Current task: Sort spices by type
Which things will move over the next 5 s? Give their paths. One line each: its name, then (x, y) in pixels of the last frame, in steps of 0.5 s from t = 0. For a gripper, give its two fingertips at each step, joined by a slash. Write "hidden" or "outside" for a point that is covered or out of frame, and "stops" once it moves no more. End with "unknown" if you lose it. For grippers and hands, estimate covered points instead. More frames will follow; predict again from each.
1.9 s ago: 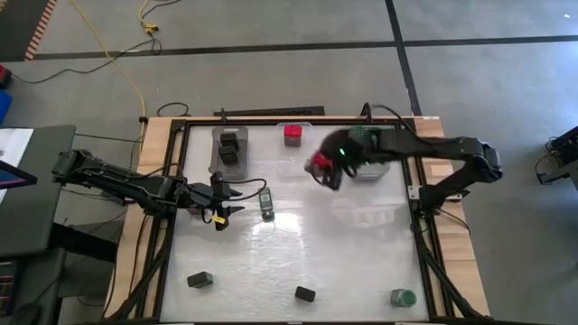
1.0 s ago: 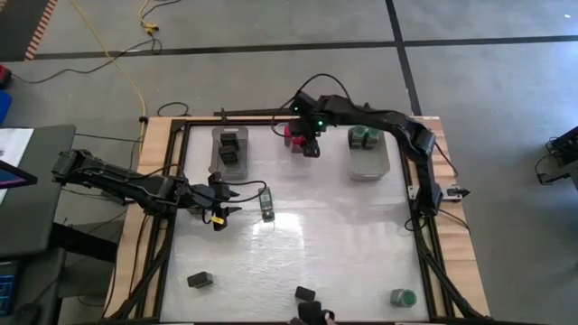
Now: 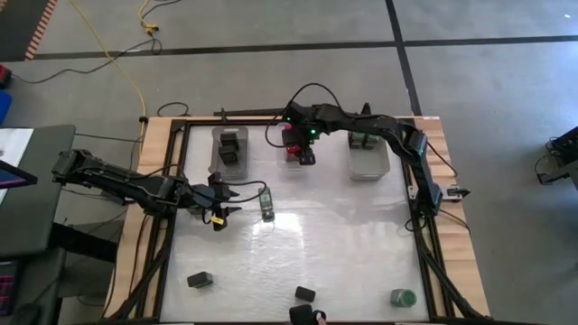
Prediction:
robot's right gripper: (296, 156)/(294, 143) (296, 155)/(295, 142) (296, 155)/(295, 142) (298, 155)/(296, 142) (298, 154)/(296, 141) (297, 154)/(296, 141) (301, 147)/(301, 130) (311, 165)/(314, 147) (297, 174)/(301, 156) (291, 161)/(295, 143) (291, 155)/(294, 138)

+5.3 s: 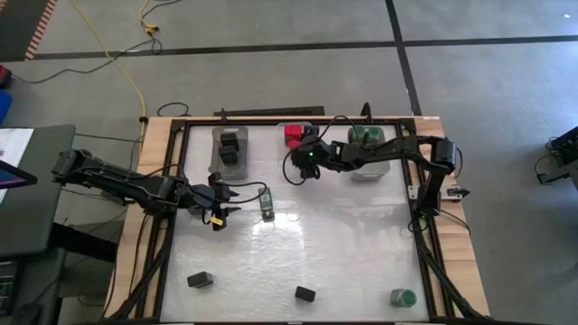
robot's right gripper: (295, 155)/(297, 139) (291, 151)/(294, 135) (297, 152)/(299, 136) (292, 151)/(295, 135) (308, 166)/(315, 148) (334, 208)/(342, 191) (335, 206)/(343, 190) (334, 195)/(344, 181) (335, 195)/(345, 181) (341, 200)/(352, 187) (341, 209)/(351, 196)

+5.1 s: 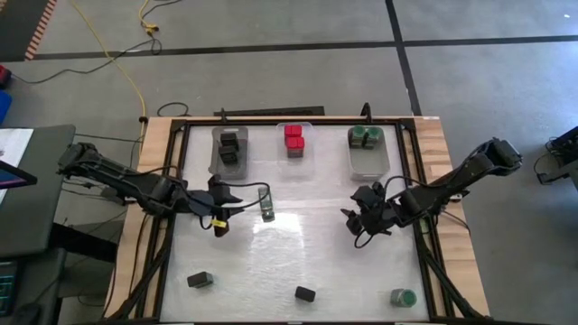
robot's left gripper: (243, 202)/(245, 210) (242, 195)/(246, 213) (241, 199)/(246, 218) (225, 222)/(234, 241) (208, 253)/(216, 274) (202, 260)/(208, 281) (195, 268)/(200, 291) (194, 267)/(199, 289) (194, 269)/(199, 286) (195, 272)/(197, 282) (203, 263)/(204, 270)

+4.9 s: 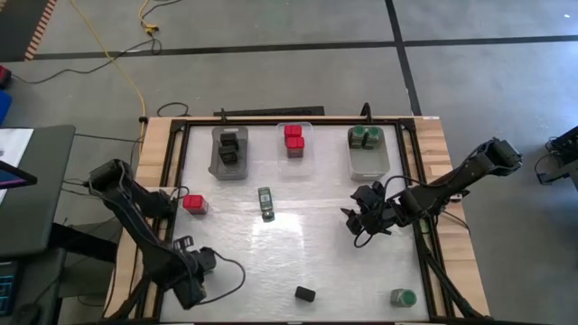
robot's left gripper: (197, 267)/(199, 275) (237, 231)/(237, 240) (236, 176)/(235, 184) (227, 155)/(226, 162) (227, 152)/(226, 158) (232, 155)/(231, 161) (234, 154)/(234, 160) (233, 159)/(232, 165) (233, 155)/(233, 162) stops

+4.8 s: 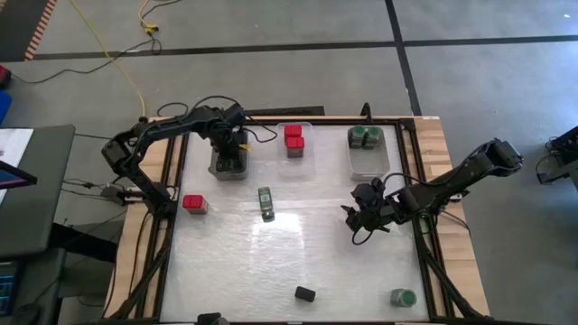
robot's left gripper: (233, 155)/(233, 163) (233, 152)/(233, 163) (235, 151)/(238, 162) (236, 182)/(237, 195) (234, 205)/(234, 218) (242, 217)/(240, 230) (243, 225)/(240, 238) stops
robot's right gripper: (341, 206)/(351, 193) (341, 206)/(351, 193) (341, 206)/(351, 193) (339, 201)/(350, 188) (330, 202)/(340, 191) (335, 212)/(347, 199) (343, 227)/(356, 214) (342, 227)/(355, 215) (341, 223)/(355, 211) (339, 229)/(352, 216) (336, 236)/(348, 223)

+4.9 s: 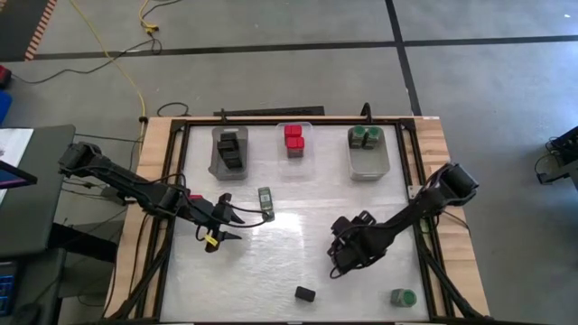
green-capped spice jar: (266, 204) (266, 204) (266, 204) (266, 204) (266, 204) (266, 204) (266, 204) (266, 206) (264, 214) stops
robot's left gripper: (245, 225)/(242, 238) (241, 217)/(237, 238) (244, 206)/(243, 228) (256, 180)/(252, 204) (270, 186)/(255, 202) (274, 192)/(255, 201) (270, 195)/(252, 200) (267, 198)/(257, 202) (267, 211)/(258, 218) (263, 221)/(255, 229) (272, 223)/(264, 232)
robot's right gripper: (336, 236)/(348, 223) (333, 238)/(345, 225) (334, 237)/(347, 224) (334, 236)/(347, 223) (333, 235)/(346, 222) (334, 235)/(346, 222) (333, 234)/(345, 221) (333, 234)/(345, 221) (328, 234)/(339, 220) (342, 246)/(354, 231) (334, 238)/(343, 220)

